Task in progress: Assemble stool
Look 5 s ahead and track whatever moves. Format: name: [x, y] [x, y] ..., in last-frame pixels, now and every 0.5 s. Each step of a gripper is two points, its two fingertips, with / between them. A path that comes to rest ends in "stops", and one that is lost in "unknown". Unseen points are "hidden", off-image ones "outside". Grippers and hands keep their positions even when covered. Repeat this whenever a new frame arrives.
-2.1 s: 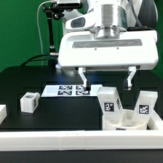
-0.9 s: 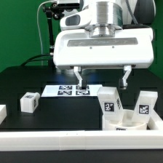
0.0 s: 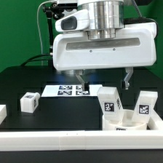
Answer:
white stool leg: [144, 108] [144, 108] [144, 108] [144, 108] [144, 108] [143, 109] [142, 109] [140, 110] [138, 110] [139, 110] [140, 110]
round white stool seat: [125, 123] [125, 123] [125, 123] [125, 123] [125, 123] [123, 123] [122, 124] [120, 124] [118, 124] [118, 124] [120, 124]
gripper: [89, 91]/[120, 89] [88, 91]/[118, 88] [88, 92]/[112, 88] [98, 92]/[111, 88] [106, 98]/[117, 92] [108, 97]/[114, 94] [105, 97]/[115, 94] [103, 97]/[117, 95] [100, 97]/[117, 97] [101, 97]/[117, 98] [103, 97]/[117, 99]

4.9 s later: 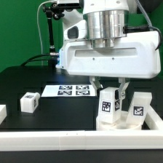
white stool leg: [110, 106] [114, 106] [118, 106] [119, 107] stops
white stool leg: [139, 110] [142, 110] [145, 110] stops
round white stool seat: [119, 124] [122, 124] [125, 124] stops
gripper: [103, 97]/[117, 99] [109, 96]/[119, 99] [112, 96]/[118, 99] [111, 93]/[123, 99] [113, 85]/[130, 89] [107, 87]/[134, 89] [104, 88]/[135, 87] [103, 87]/[134, 84] [101, 88]/[128, 84] [105, 89]/[122, 85] [104, 89]/[113, 85]

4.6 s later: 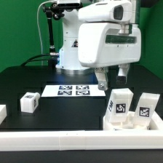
white stool leg: [119, 107] [119, 107] [119, 107] [119, 107] [117, 107] [114, 107] [111, 107] [110, 108] [109, 109] [110, 110] [115, 110]
white stool leg: [145, 111] [145, 111] [145, 111] [145, 110] [142, 109] [137, 108] [132, 106] [132, 106] [133, 106] [135, 106] [139, 106]
round white stool seat: [126, 125] [126, 125] [126, 125] [125, 124] [121, 124] [117, 124] [113, 124] [113, 124] [114, 124] [116, 124] [120, 124]
gripper: [105, 89]/[120, 85] [105, 90]/[110, 85] [121, 98]/[116, 91] [121, 102]/[117, 95] [118, 101]/[117, 97] [108, 100]/[116, 95] [105, 102]/[117, 99] [101, 102]/[117, 101] [101, 101]/[118, 102] [102, 101]/[117, 104] [109, 100]/[120, 105]

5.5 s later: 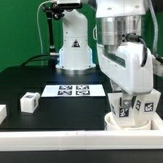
white stool leg: [122, 111] [131, 111] [134, 112] stops
white stool leg: [146, 106] [140, 103] [136, 102] stops
gripper: [117, 100]/[124, 106] [131, 101]/[131, 107] [136, 101]/[133, 107] [137, 97]/[135, 106] [135, 88]/[142, 97] [129, 89]/[152, 95] [123, 90]/[155, 93] [121, 92]/[155, 92] [124, 95]/[152, 91] [125, 98]/[146, 92] [127, 103]/[140, 95]

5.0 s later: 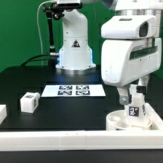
white stool leg: [135, 111] [134, 112] [134, 112] [134, 112] [135, 112] [137, 112] [139, 112] [143, 112] [146, 112] [149, 113] [149, 113]
white stool leg: [135, 102] [134, 102] [135, 102] [135, 102] [136, 102] [136, 102] [136, 102] [135, 102] [132, 102] [132, 101] [130, 101]
gripper: [127, 103]/[140, 95] [132, 103]/[139, 99] [130, 103]/[140, 99] [127, 103]/[142, 101] [127, 102]/[144, 102] [128, 102]/[145, 103] [132, 101]/[147, 104] [136, 100]/[147, 104] [141, 99]/[148, 104] [148, 100]/[148, 104] [150, 100]/[147, 105]

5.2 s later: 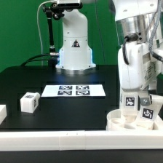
gripper: [152, 99]/[148, 104] [152, 99]/[148, 105] [135, 80]/[138, 85] [130, 77]/[132, 82] [90, 76]/[103, 79] [61, 78]/[74, 81] [46, 83]/[72, 85] [40, 85]/[69, 85] [2, 85]/[28, 88] [6, 85]/[30, 86] [11, 95]/[33, 97]

